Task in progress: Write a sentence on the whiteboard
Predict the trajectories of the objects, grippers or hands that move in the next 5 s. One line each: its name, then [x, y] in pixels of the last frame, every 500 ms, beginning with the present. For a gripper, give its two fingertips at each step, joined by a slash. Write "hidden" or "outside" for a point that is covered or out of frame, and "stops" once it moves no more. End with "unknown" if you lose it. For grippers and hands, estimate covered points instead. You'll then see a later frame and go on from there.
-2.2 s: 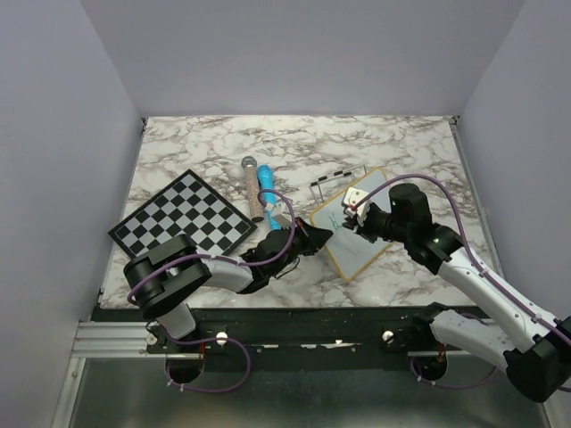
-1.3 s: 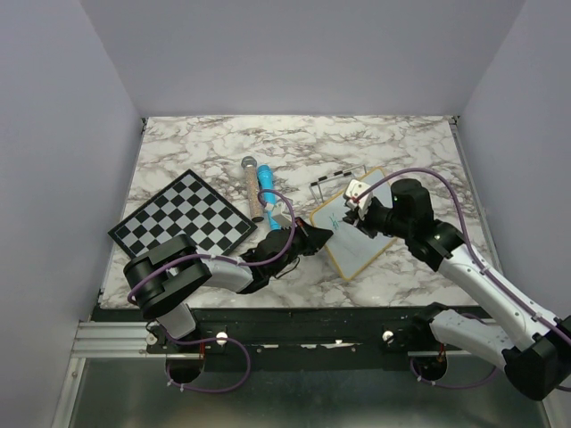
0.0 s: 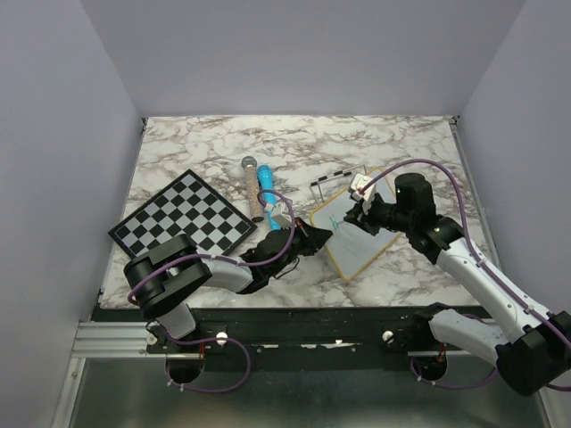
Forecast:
whiteboard marker: [351, 219] [351, 215] [351, 215] [350, 219] [353, 213] [354, 210] [354, 214] [356, 221] [356, 217] [354, 211] [354, 208]

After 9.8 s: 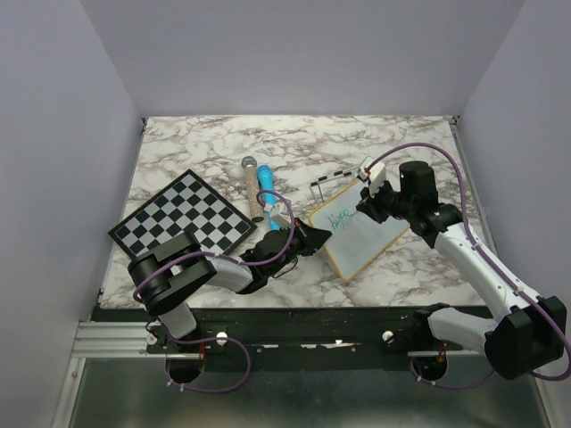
robot's right gripper: [358, 206]/[359, 204] [364, 199]/[366, 197] [366, 197]/[368, 195] [366, 198]/[367, 196] [365, 199]/[367, 197] [368, 198]/[369, 196] [364, 195]/[365, 193] [362, 194]/[363, 192] [361, 196]/[362, 194] [362, 201]/[363, 199] [364, 206]/[365, 204]

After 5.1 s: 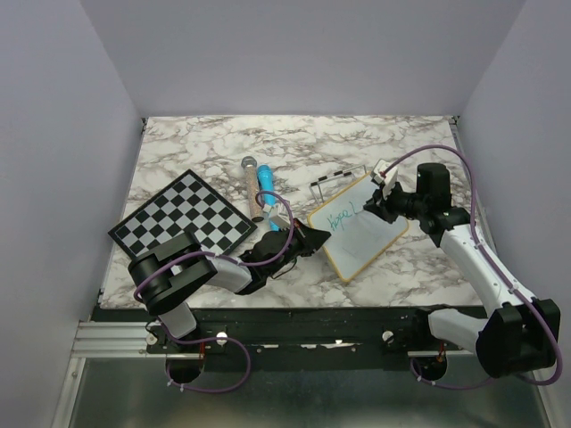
whiteboard marker: [369, 206] [370, 198] [369, 195] [369, 195] [368, 194] [369, 196] [370, 198] [370, 199] [372, 202] [376, 198] [381, 194]
robot's right gripper: [364, 206]/[366, 204] [366, 196]/[368, 194] [366, 194]/[368, 192] [365, 194]/[366, 192] [364, 193]/[366, 191] [365, 197]/[366, 195] [365, 197]/[367, 196] [366, 198]/[367, 197] [367, 203]/[369, 201] [372, 195]/[373, 193] [378, 192]/[380, 190]

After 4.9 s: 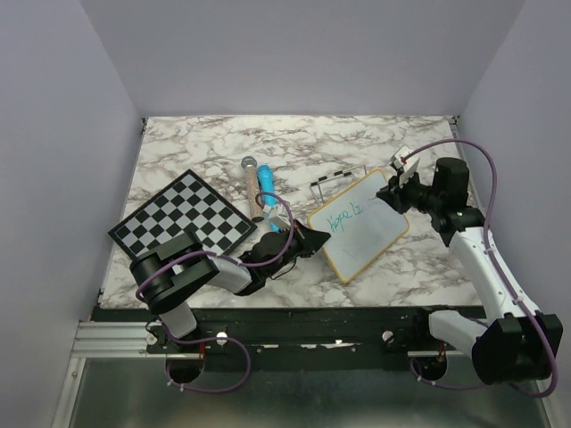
whiteboard marker: [382, 193] [379, 195] [377, 195] [377, 194] [376, 198] [377, 201] [377, 199] [377, 196] [377, 195] [379, 203] [377, 209]
robot's right gripper: [378, 192]/[380, 190] [376, 195]/[377, 193] [374, 195]/[375, 193] [373, 194]/[374, 192] [371, 197]/[372, 196] [373, 201]/[374, 200] [374, 198]/[376, 197] [374, 194]/[375, 193] [374, 195]/[375, 194] [375, 203]/[376, 201] [372, 209]/[373, 207]

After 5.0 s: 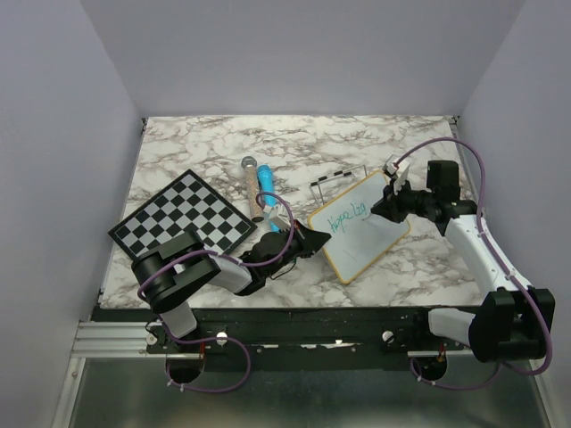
whiteboard marker: [377, 209] [379, 189] [379, 184] [378, 186] [380, 196] [379, 199] [380, 193] [381, 191] [383, 195] [385, 190] [381, 190]
robot's right gripper: [372, 209]/[373, 207] [376, 189]/[378, 187] [377, 183]/[378, 181] [376, 185]/[377, 183] [376, 197]/[378, 195] [377, 199]/[378, 197] [376, 192]/[378, 191] [378, 191]/[380, 189] [380, 196]/[381, 195] [383, 187]/[384, 186] [378, 190]/[380, 189]

